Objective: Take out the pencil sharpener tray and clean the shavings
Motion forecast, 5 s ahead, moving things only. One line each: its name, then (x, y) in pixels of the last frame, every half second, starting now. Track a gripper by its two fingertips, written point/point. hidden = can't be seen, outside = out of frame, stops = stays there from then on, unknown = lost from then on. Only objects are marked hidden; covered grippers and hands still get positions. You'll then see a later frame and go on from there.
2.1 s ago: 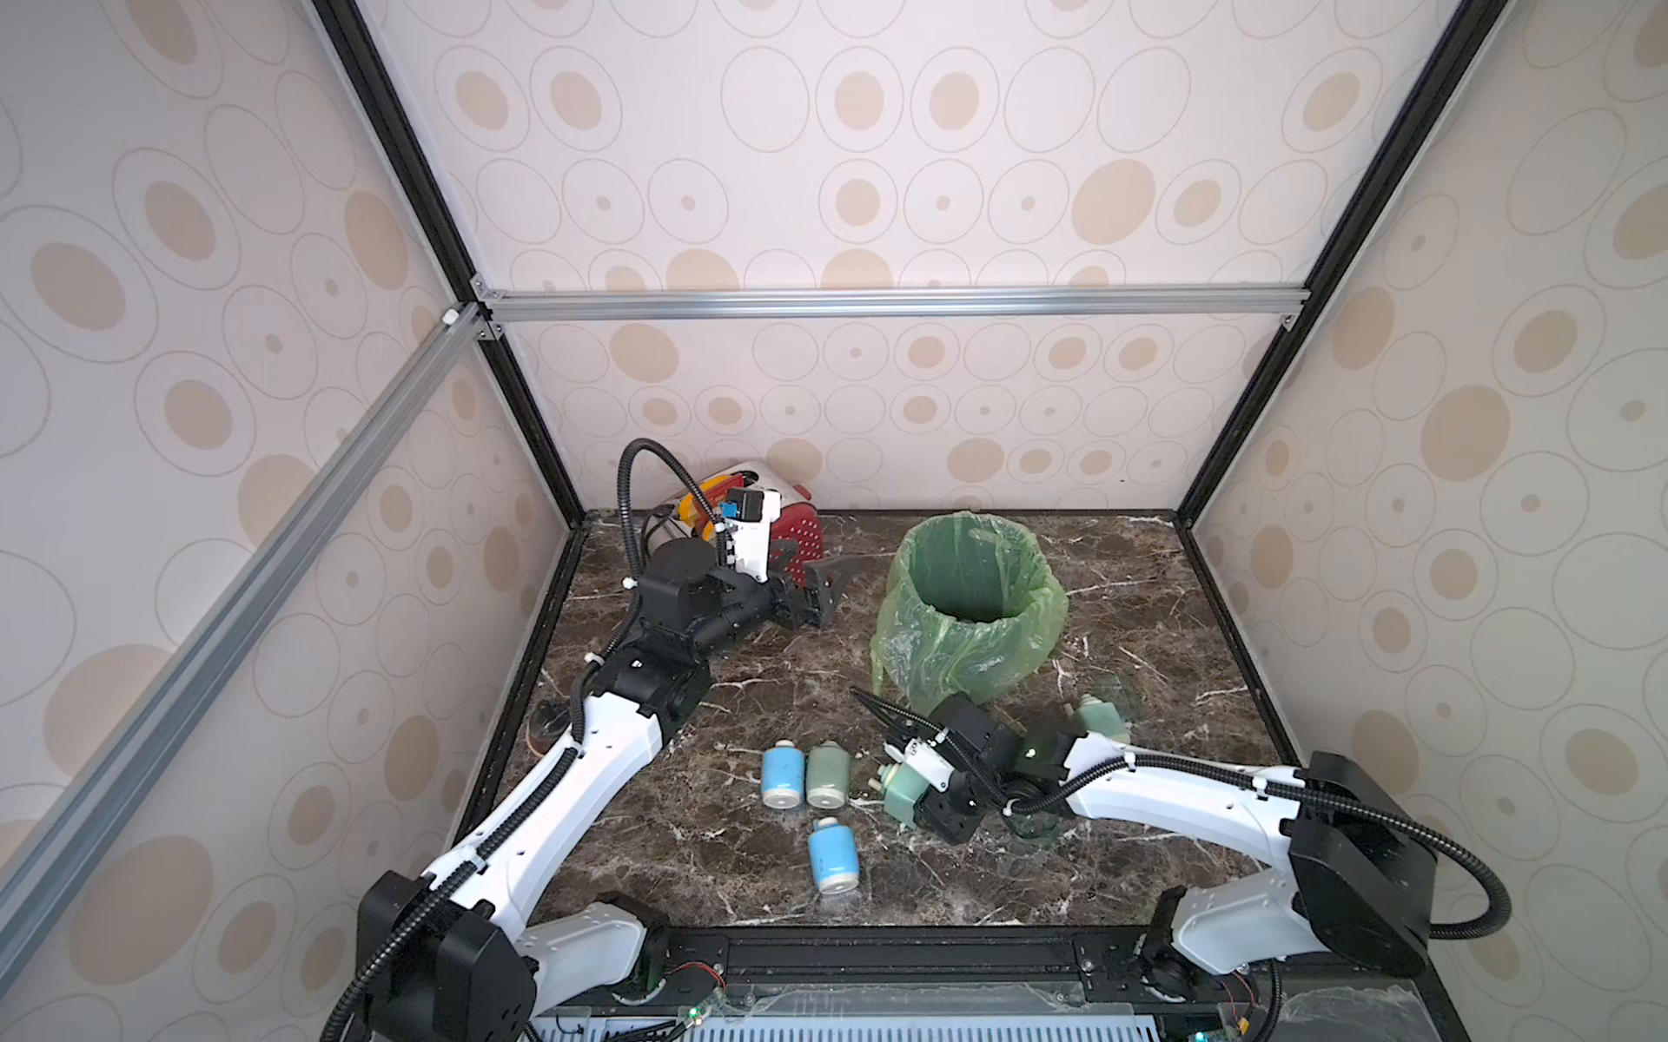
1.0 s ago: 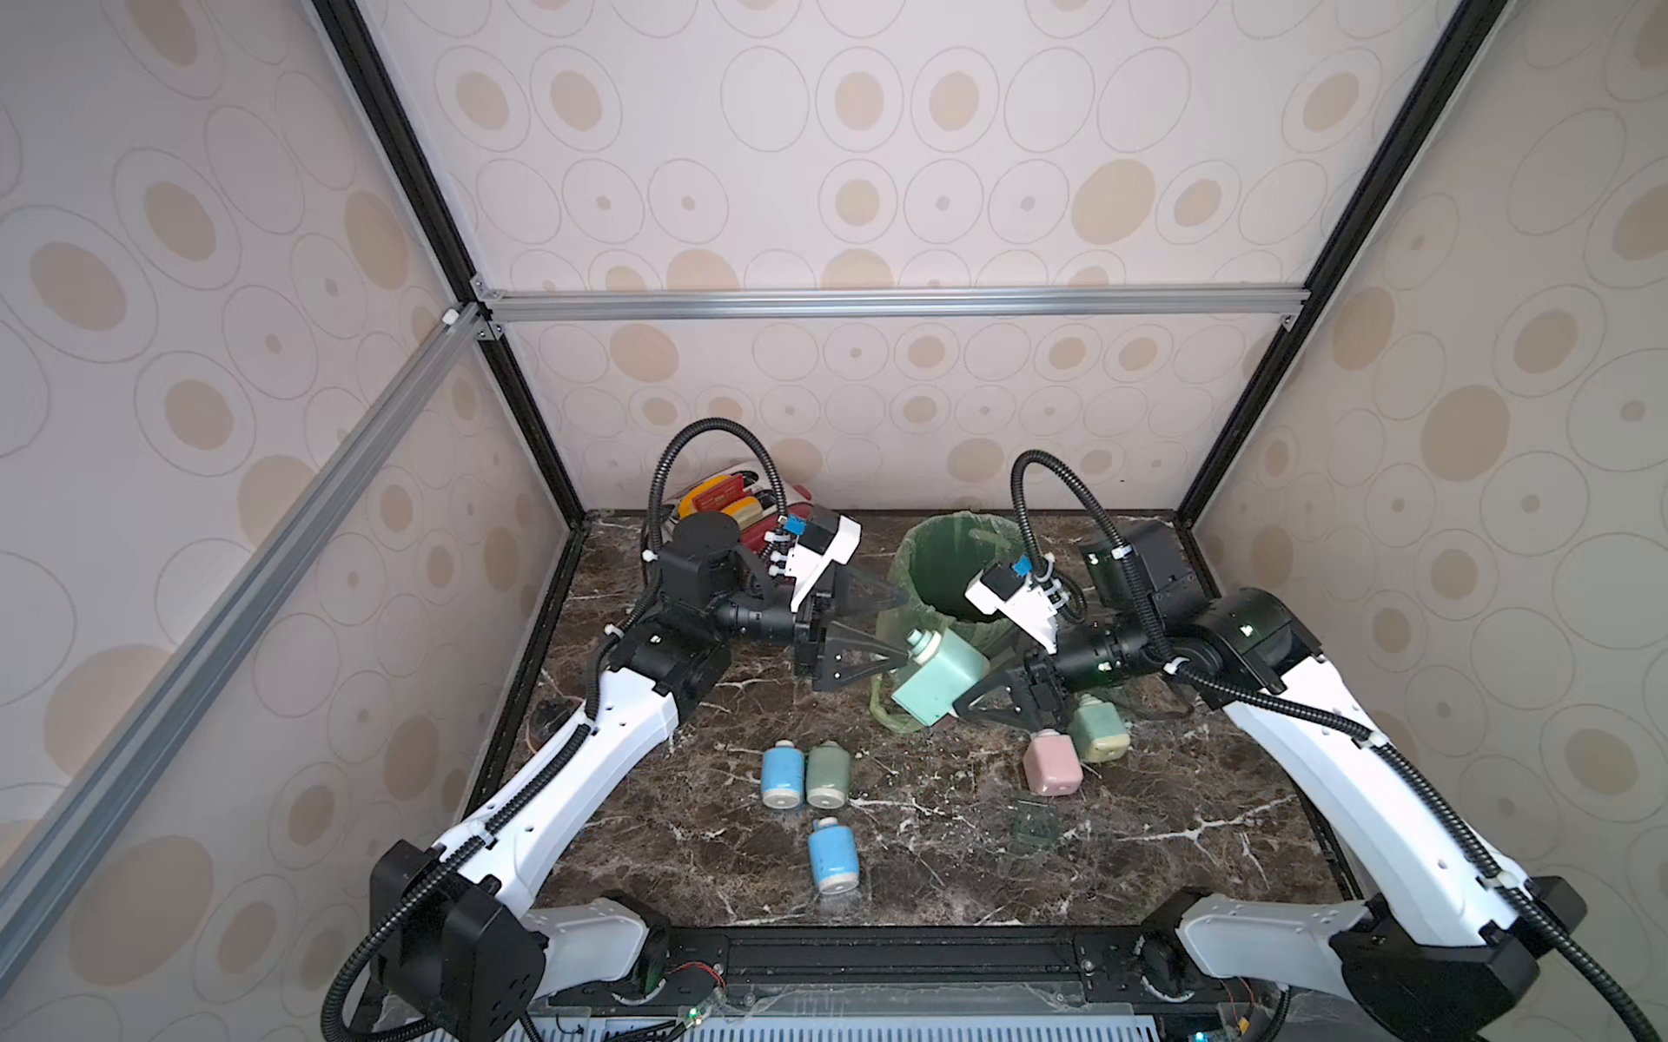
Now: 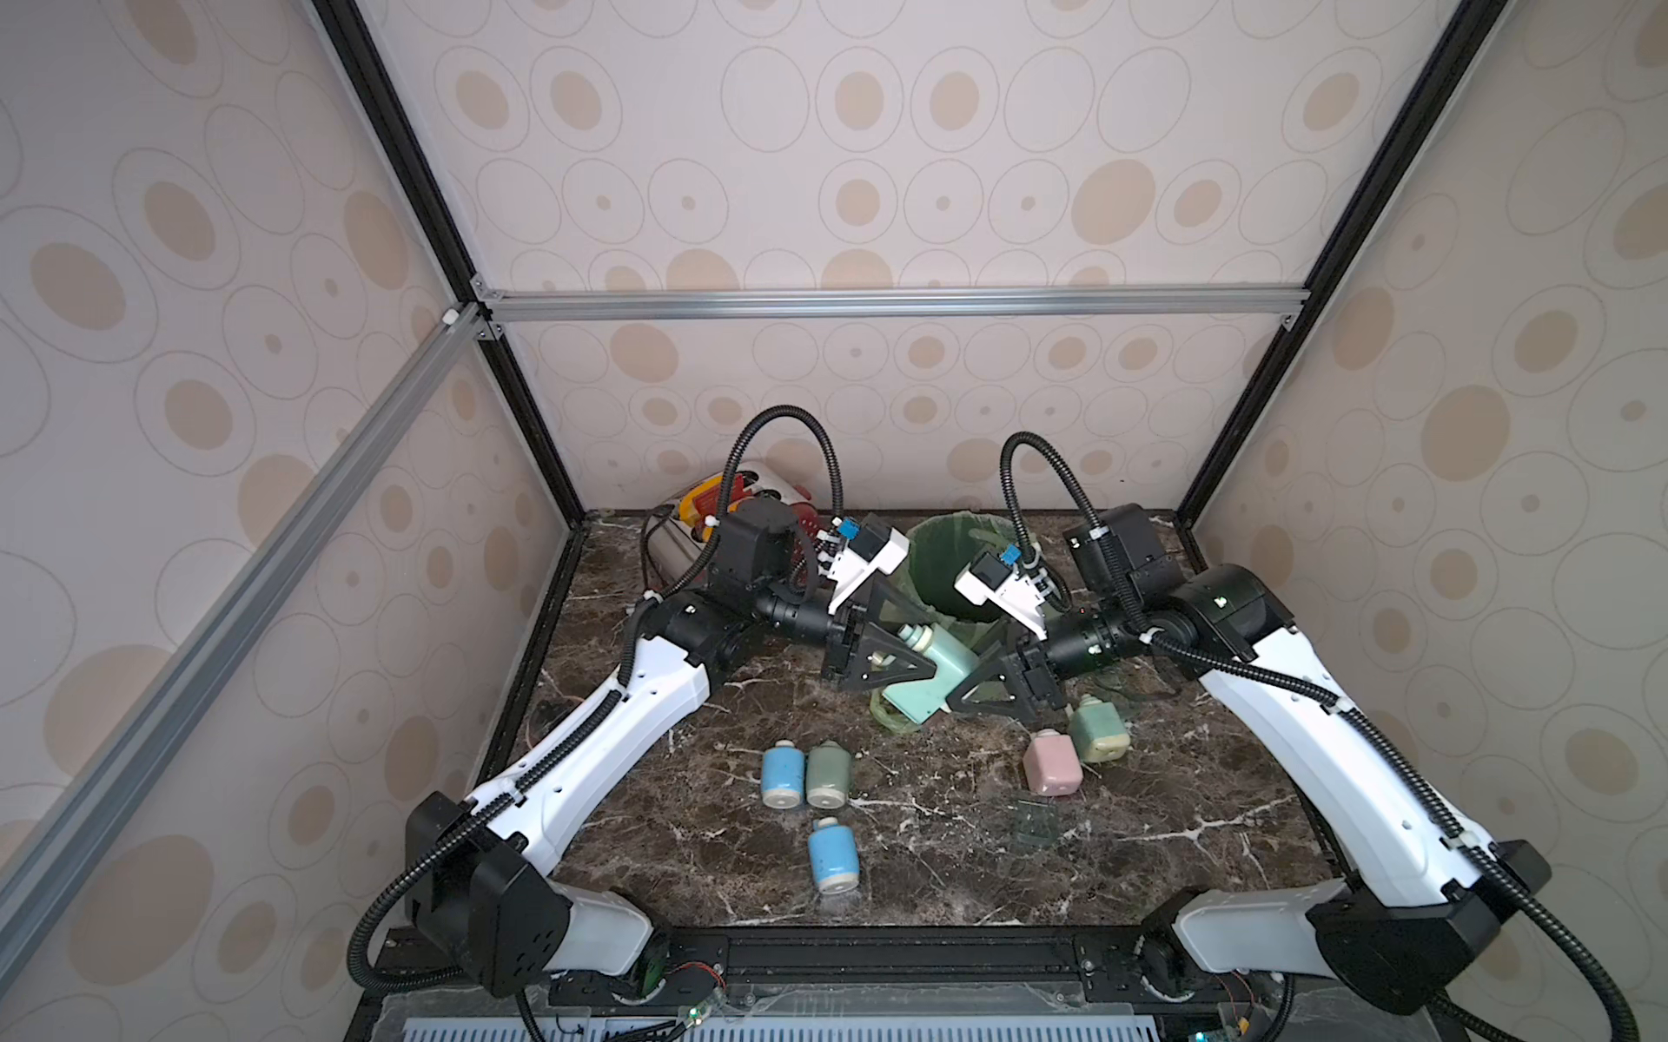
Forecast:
mint green pencil sharpener: (930, 675) (931, 674) (928, 682) (932, 673) (925, 640) (919, 628) (902, 627) (899, 614) (899, 602) stops
left gripper: (938, 669)/(938, 625) (939, 678)/(939, 630) (936, 680)/(936, 633) (940, 673)/(938, 626) (932, 637)/(917, 596) (922, 625)/(906, 586) (912, 622)/(896, 586) (907, 611)/(891, 577) (902, 599)/(884, 565) stops
right gripper: (946, 701)/(977, 662) (949, 704)/(978, 660) (949, 713)/(980, 661) (931, 721)/(971, 673) (920, 692)/(964, 651) (914, 682)/(956, 642) (908, 674)/(948, 619) (925, 666)/(946, 611) (925, 656)/(943, 602) (914, 653)/(938, 601) (910, 644)/(936, 597)

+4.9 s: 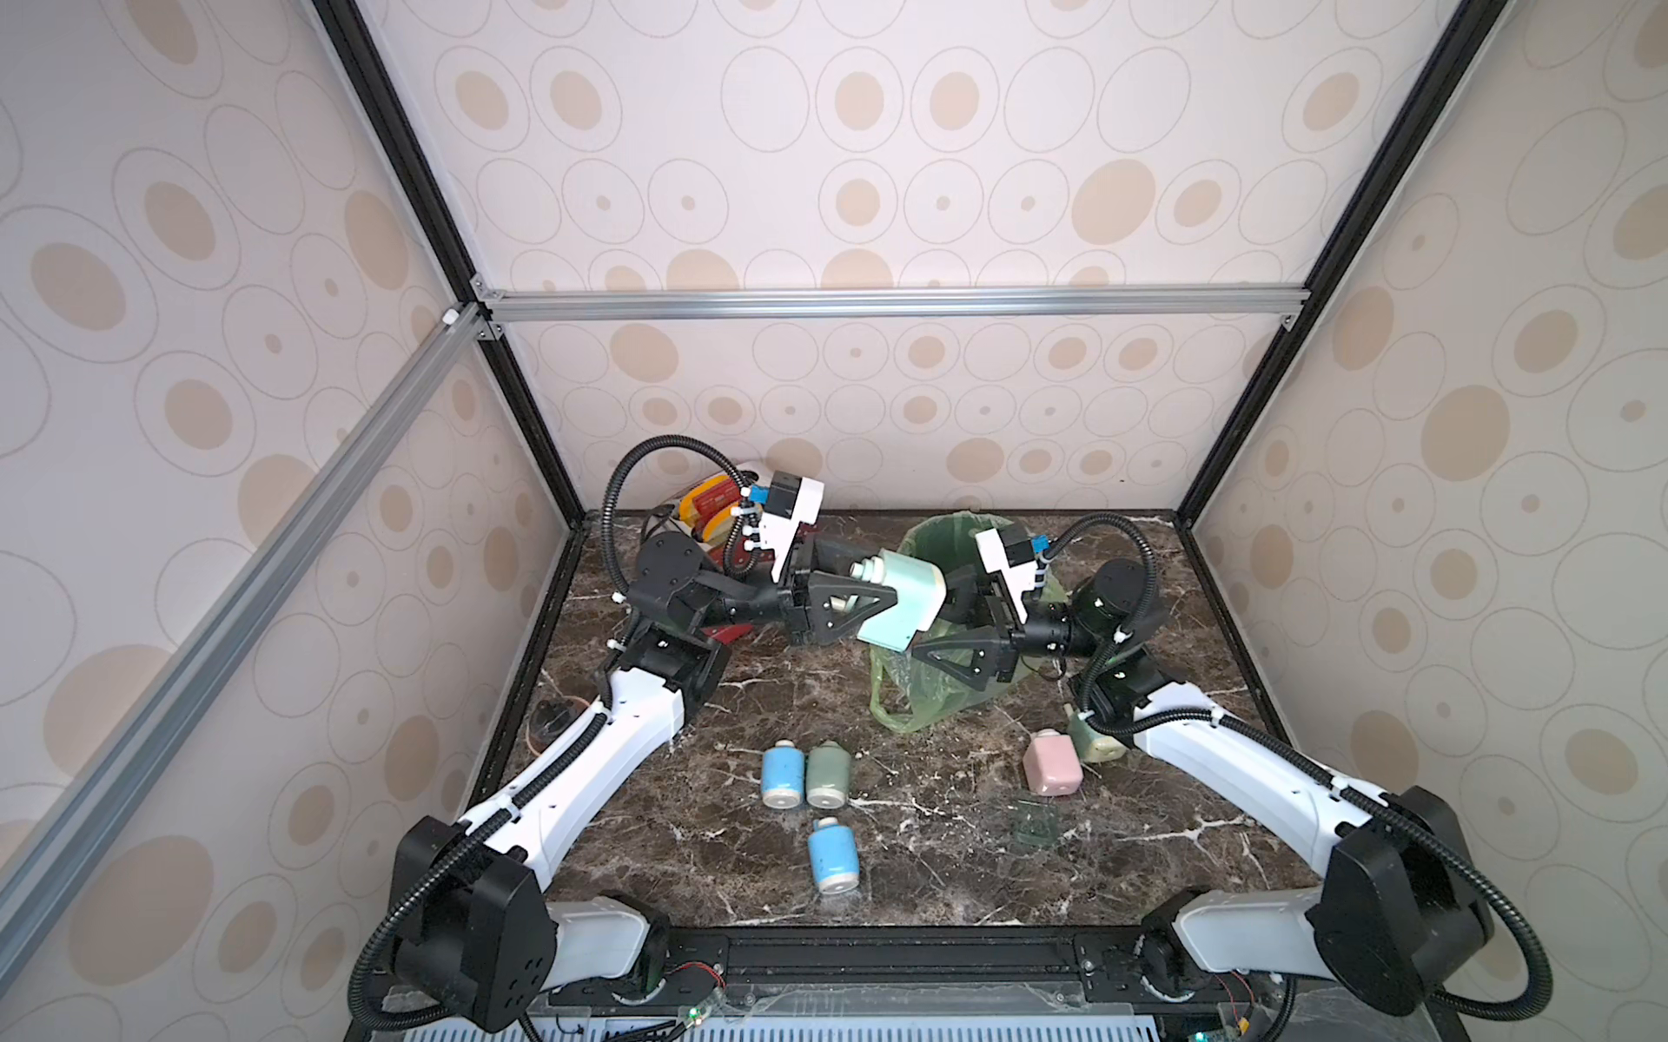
mint green pencil sharpener: (899, 599) (899, 599) (899, 602) (915, 612) (887, 594) (862, 578) (851, 572) stops
clear pinkish shavings tray: hidden hidden hidden hidden (956, 597) (967, 565) (976, 537) stops
left gripper: (899, 597)/(881, 563) (899, 594)/(881, 563) (902, 597)/(884, 563) (917, 607)/(902, 573) (893, 587)/(874, 560) (871, 570)/(850, 549) stops
right gripper: (910, 646)/(936, 597) (910, 638)/(936, 597) (912, 641)/(936, 599) (930, 643)/(951, 602) (955, 619)/(966, 591) (975, 577)/(980, 555) (986, 550)/(987, 523) (985, 563)/(985, 524) stops

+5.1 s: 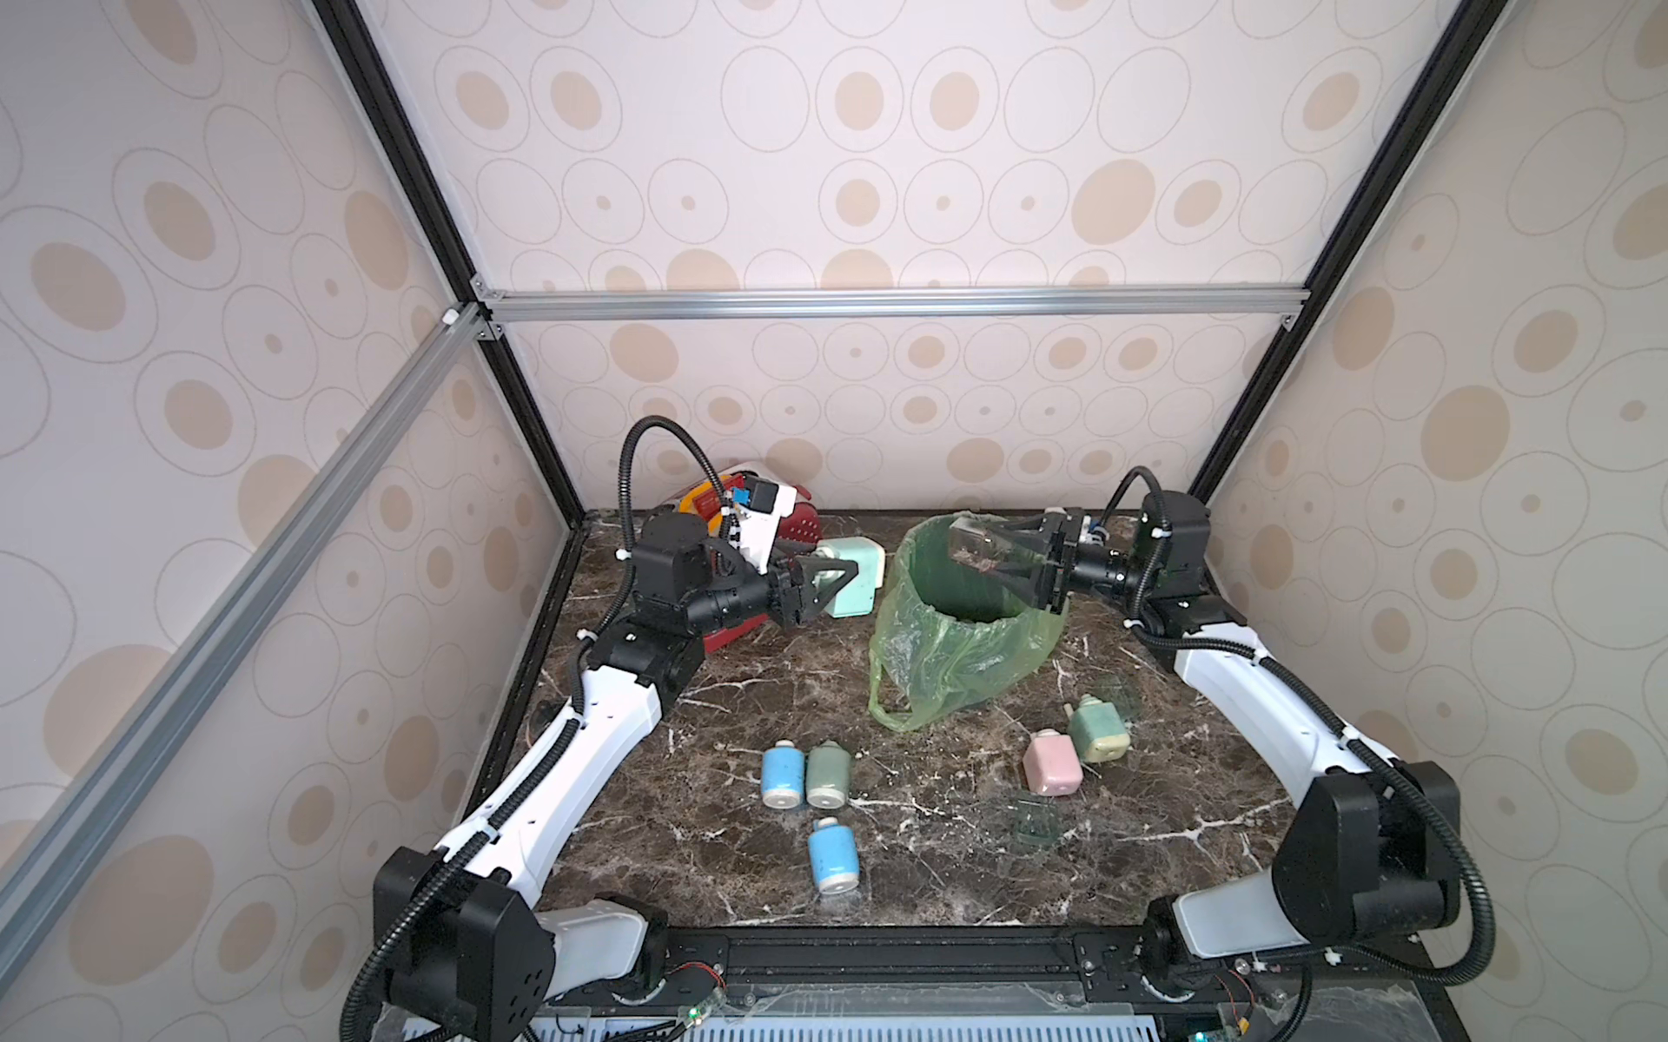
clear pinkish shavings tray: (977, 544) (975, 555) (985, 573) (967, 577) (968, 553) (984, 543) (990, 541) (985, 531) (980, 542) (962, 586) (974, 700)
left gripper: (860, 565)/(839, 547) (863, 565)/(839, 547) (863, 573)/(842, 552) (874, 577)/(851, 554) (885, 589)/(864, 563) (878, 593)/(855, 567) (874, 592)/(852, 566) stops
right gripper: (985, 570)/(993, 531) (983, 581)/(988, 537) (993, 597)/(993, 557) (972, 600)/(976, 561) (975, 576)/(979, 537) (988, 567)/(1000, 528) (993, 565)/(1009, 526) (990, 557)/(1003, 516) (983, 568)/(996, 529) (975, 599)/(983, 576) (974, 713)/(992, 690)

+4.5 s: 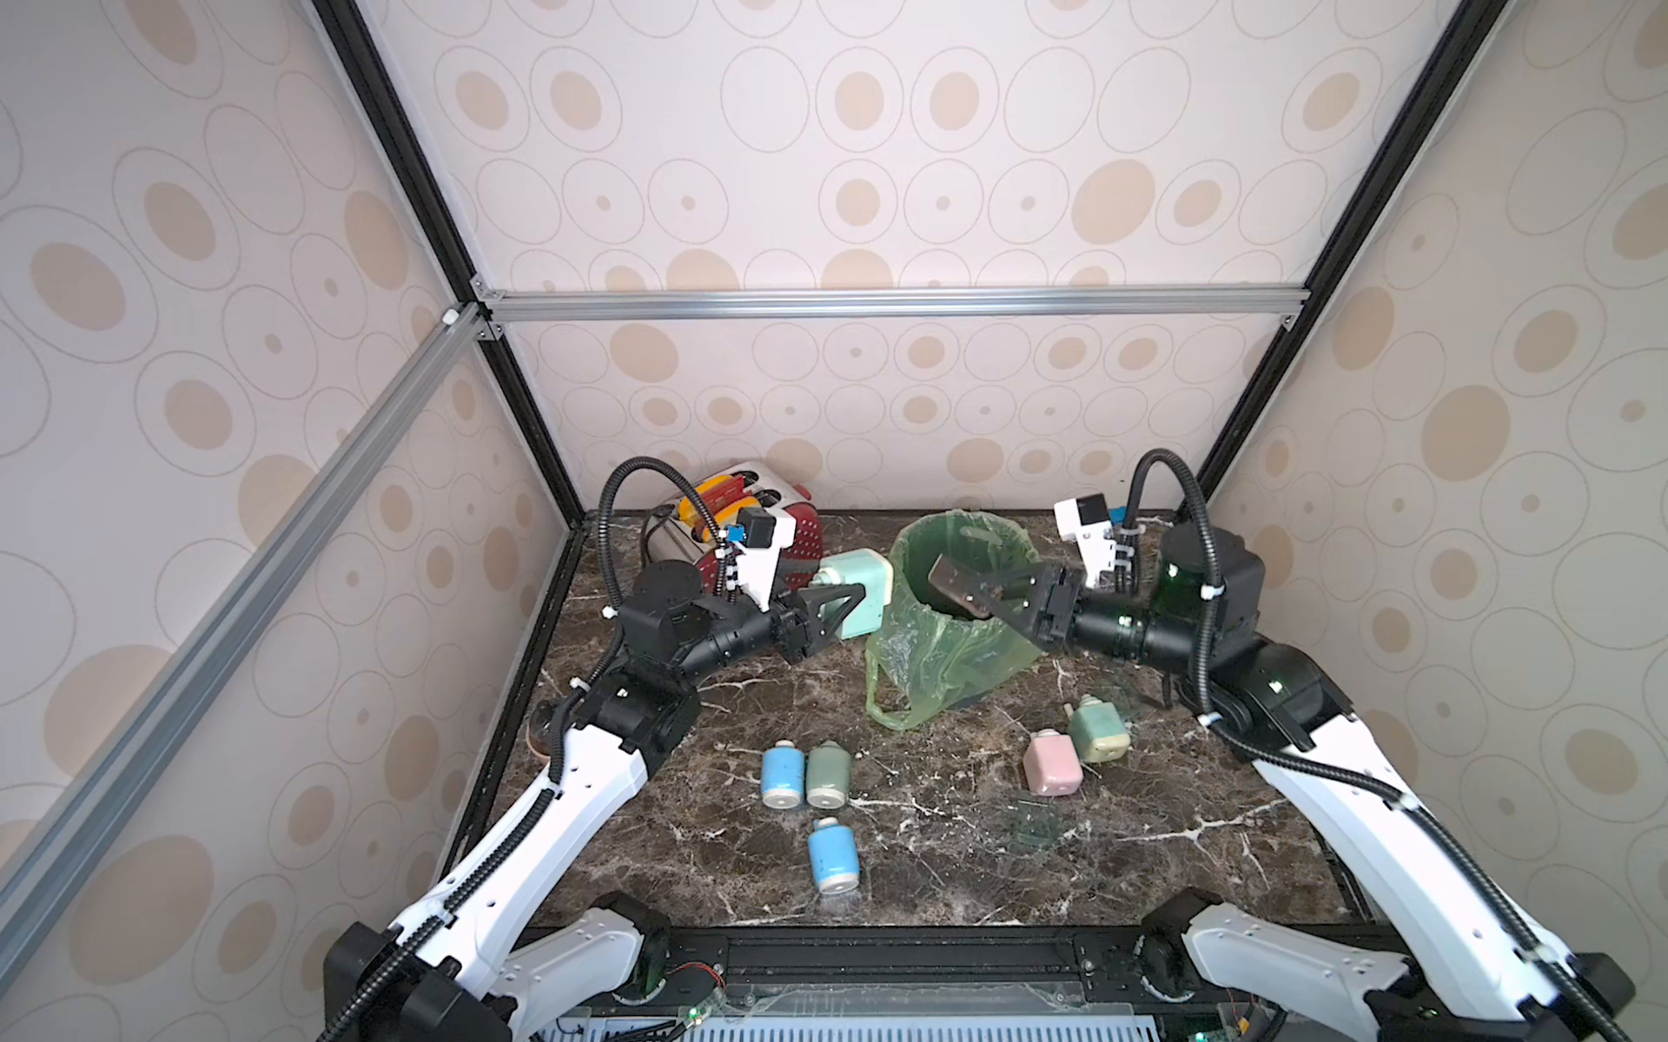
mint green pencil sharpener: (852, 591) (846, 590) (840, 589) (875, 619) (920, 657) (948, 705) (946, 722) (946, 731) (953, 764) (985, 771) (994, 769)
clear pinkish shavings tray: (962, 586) (974, 700) (985, 813) (988, 836) stops
left gripper: (865, 591)/(842, 568) (861, 590)/(837, 568) (856, 589)/(832, 568) (884, 619)/(866, 590) (921, 657)/(910, 617) (945, 707)/(942, 660) (944, 722)/(943, 675) (946, 726)/(946, 682) (926, 650)/(899, 594) (894, 612)/(868, 597) (894, 610)/(868, 597)
right gripper: (975, 599)/(983, 576) (974, 713)/(992, 691) (972, 826)/(1002, 805) (984, 796)/(1015, 771) (998, 730)/(1029, 698) (984, 718)/(1006, 672) (962, 735)/(985, 686) (941, 746)/(971, 695) (938, 773)/(979, 738) (963, 779)/(1005, 759) (972, 777)/(1015, 762)

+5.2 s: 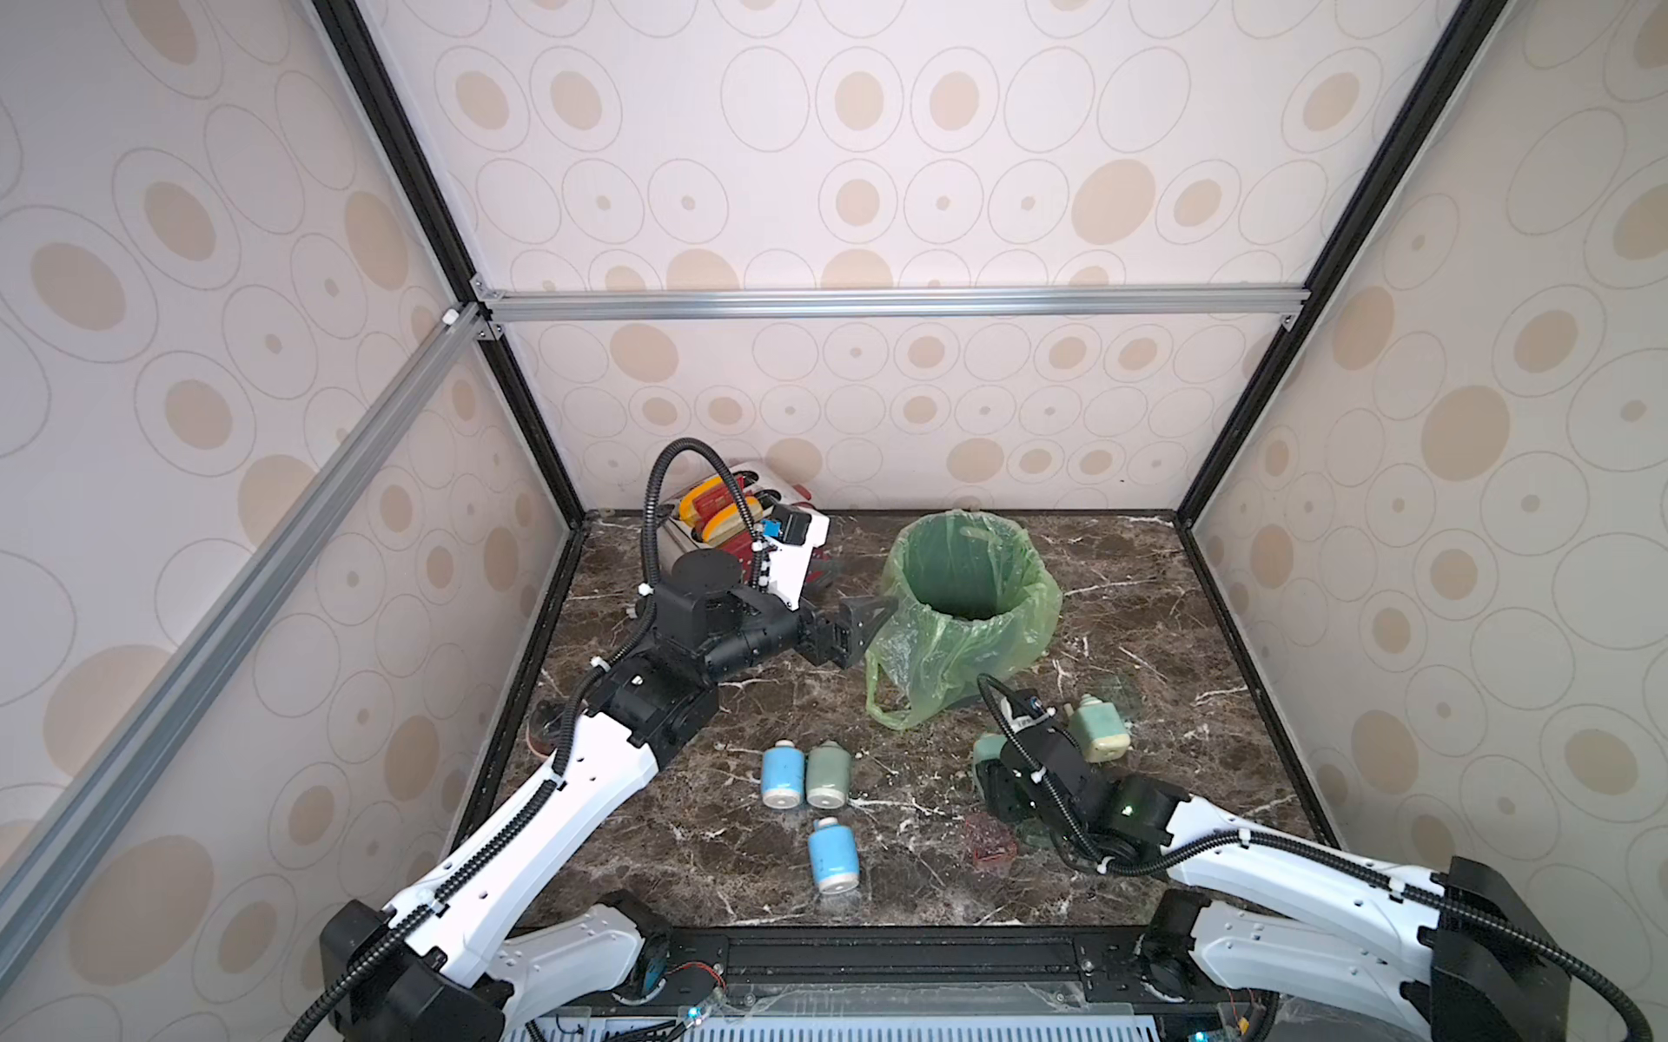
blue pencil sharpener: (831, 854) (831, 854) (831, 854) (831, 854) (831, 854) (831, 854) (831, 854) hidden hidden (889, 847) (896, 848)
left gripper: (894, 610)/(868, 597) (894, 610)/(868, 597) (860, 605)/(841, 584) (827, 601)/(814, 570) (811, 597)/(801, 565) (785, 601)/(770, 564) (758, 604)/(741, 562) (746, 604)/(731, 560) (757, 604)/(743, 559) (780, 602)/(769, 558) (793, 602)/(781, 559)
right gripper: (975, 776)/(1019, 763) (964, 779)/(1024, 766) (930, 813)/(982, 796) (895, 846)/(940, 827) (830, 871)/(878, 854) (812, 875)/(863, 861) (810, 874)/(860, 861) (813, 873)/(856, 859) (831, 872)/(872, 854) (868, 870)/(908, 848) (888, 874)/(922, 843)

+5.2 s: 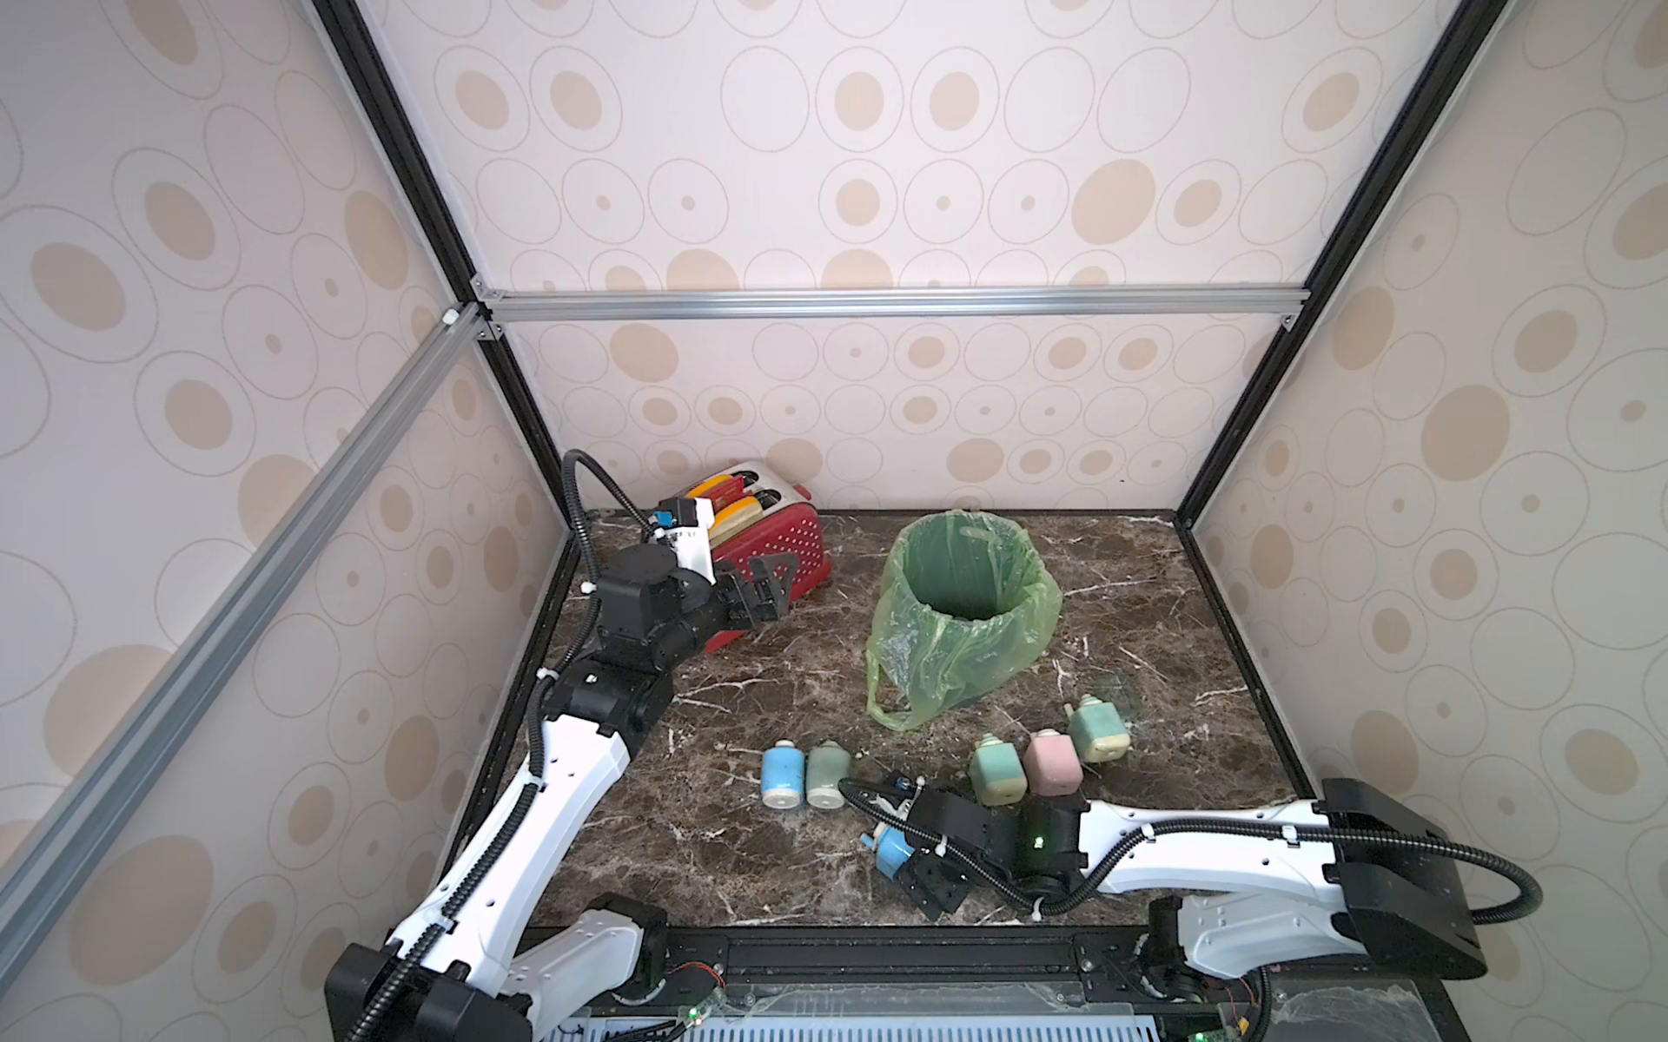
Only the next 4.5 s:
blue pencil sharpener: (899, 849) (922, 821) (948, 778) (954, 750) (958, 727) (959, 729) (957, 721) (954, 710) (950, 699) (947, 687)
left gripper: (797, 602)/(784, 560) (840, 587)/(825, 556) (892, 623)/(887, 593) (926, 682)/(927, 643) (955, 733)/(959, 684) (954, 741)/(959, 687) (948, 734)/(951, 679) (943, 724)/(944, 670) (938, 713)/(938, 660) (934, 703)/(932, 651)
right gripper: (894, 875)/(925, 841) (916, 846)/(948, 813) (946, 798)/(977, 766) (959, 769)/(990, 732) (970, 745)/(1001, 706) (970, 749)/(1003, 700) (961, 756)/(997, 696) (952, 755)/(994, 695) (943, 750)/(993, 694) (935, 746)/(991, 693)

